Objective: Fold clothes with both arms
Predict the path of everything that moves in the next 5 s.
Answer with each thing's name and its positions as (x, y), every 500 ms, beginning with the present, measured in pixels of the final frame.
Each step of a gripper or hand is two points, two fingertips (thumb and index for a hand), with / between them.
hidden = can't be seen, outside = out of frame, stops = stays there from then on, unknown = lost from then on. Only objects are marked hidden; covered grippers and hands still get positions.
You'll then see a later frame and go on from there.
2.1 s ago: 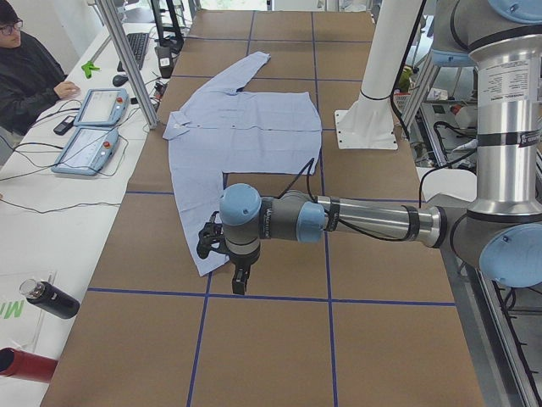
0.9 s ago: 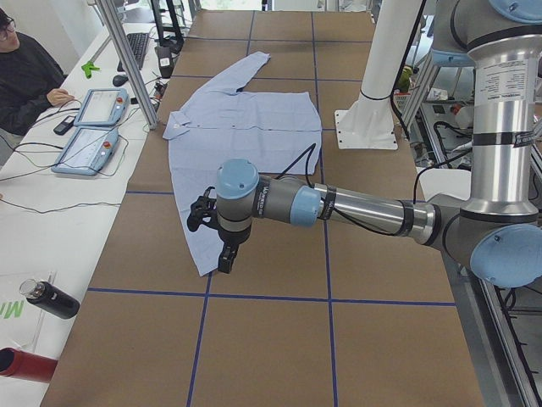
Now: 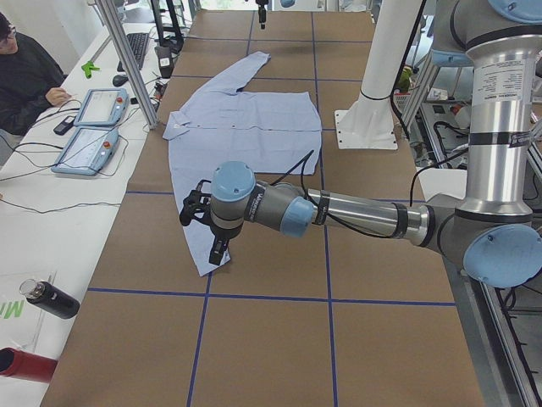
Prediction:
robot's right gripper: (263, 30)/(261, 24) (261, 39)/(258, 33) (260, 52)/(259, 46) (263, 57)/(262, 50) stops

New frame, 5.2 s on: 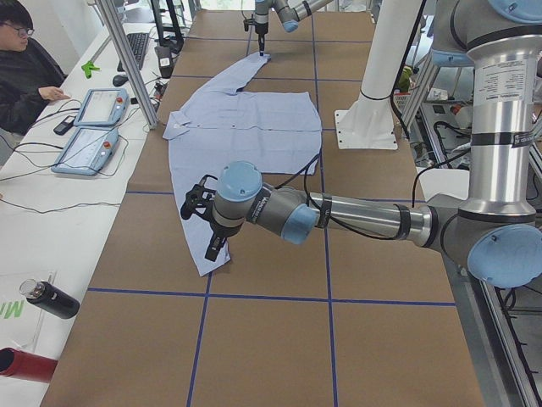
robot's left gripper: (213, 255)/(226, 227) (212, 253)/(225, 225) (211, 249)/(225, 223) (211, 248)/(225, 221) (211, 246)/(224, 219) stops
robot's right gripper: (262, 56)/(262, 53) (259, 55)/(258, 51) (258, 55)/(258, 51) (259, 56)/(258, 50) (259, 56)/(258, 50) (259, 56)/(258, 50) (260, 56)/(259, 51) (260, 57)/(259, 52) (260, 56)/(260, 54) (257, 55)/(257, 55) (253, 47)/(253, 46)

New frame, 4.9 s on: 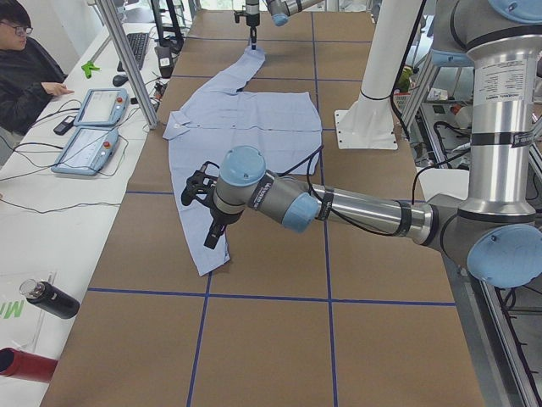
person's hand: (64, 86)/(74, 92) (64, 86)/(74, 91) (66, 86)/(76, 90) (71, 84)/(81, 89) (75, 82)/(85, 87) (79, 82)/(89, 87) (77, 82)/(87, 87) (76, 82)/(86, 87) (77, 81)/(87, 86) (82, 81)/(92, 86) (82, 81)/(92, 86)
robot's right gripper: (254, 50)/(254, 50) (245, 33)/(245, 33) (234, 21)/(234, 21) (223, 24)/(223, 24) (205, 35)/(205, 35) (204, 51)/(203, 51) (207, 71)/(207, 70) (210, 82)/(210, 82) (212, 100)/(212, 100) (214, 119)/(214, 119) (214, 128)/(214, 128)

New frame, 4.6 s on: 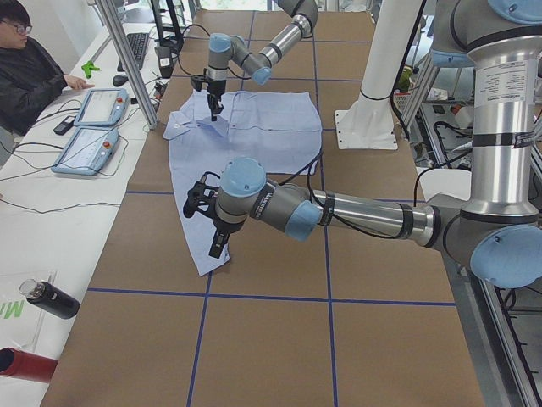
robot's left gripper: (215, 251)/(227, 224) (215, 251)/(226, 223) (214, 251)/(225, 223) (214, 251)/(226, 223) (210, 249)/(218, 221) (209, 253)/(213, 226) (218, 262)/(215, 236) (227, 271)/(220, 248) (226, 271)/(219, 248) stops
robot's right gripper: (214, 121)/(214, 121) (214, 130)/(214, 129) (215, 134)/(214, 133) (217, 137)/(211, 126) (219, 132)/(215, 120) (227, 110)/(225, 98) (232, 82)/(232, 71) (236, 73)/(236, 63) stops

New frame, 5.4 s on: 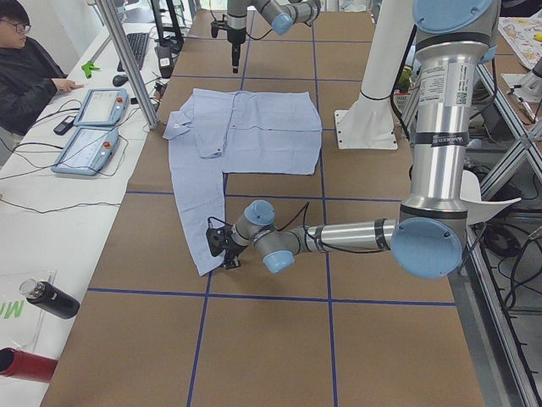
light blue long-sleeved shirt: (231, 148) (231, 148) (231, 148) (231, 148) (231, 148) (232, 147) (233, 145) (236, 140) (239, 136) (240, 134) (242, 132)
person's hand: (73, 81)/(83, 86) (78, 81)/(88, 85) (83, 81)/(94, 84) (82, 81)/(92, 84) (80, 81)/(90, 85) (80, 81)/(90, 84) (81, 81)/(91, 84) (76, 81)/(86, 84) (72, 81)/(82, 85) (70, 82)/(80, 86) (74, 81)/(84, 85)
robot's left gripper: (222, 266)/(219, 253) (222, 265)/(218, 252) (221, 262)/(219, 253) (221, 258)/(219, 249) (221, 258)/(219, 249) (219, 252)/(219, 249) (220, 233)/(219, 232) (217, 182)/(217, 181) (210, 132)/(210, 131) (201, 105)/(201, 104) (202, 84)/(202, 83)
robot's right gripper: (236, 74)/(236, 63) (236, 74)/(236, 63) (236, 74)/(236, 64) (236, 75)/(236, 65) (236, 75)/(236, 65) (236, 75)/(236, 65) (236, 75)/(237, 65) (240, 72)/(240, 62) (243, 62)/(245, 52) (249, 53)/(250, 44) (252, 49)/(252, 40)

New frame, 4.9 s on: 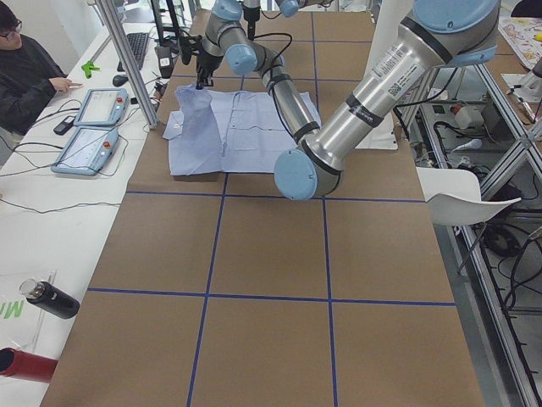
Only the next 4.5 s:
person's hand: (72, 81)/(82, 85) (79, 80)/(90, 84) (84, 80)/(95, 84) (84, 80)/(95, 84) (84, 80)/(95, 83) (83, 80)/(94, 83) (81, 80)/(92, 84) (79, 80)/(89, 84) (76, 80)/(86, 84) (74, 80)/(84, 84)
robot's left gripper: (199, 89)/(199, 88) (215, 77)/(215, 76) (219, 80)/(219, 79) (220, 81)/(220, 80) (231, 88)/(231, 88) (246, 93)/(246, 92) (250, 97)/(250, 96) (249, 95)/(249, 95) (256, 93)/(256, 92) (259, 99)/(259, 98)

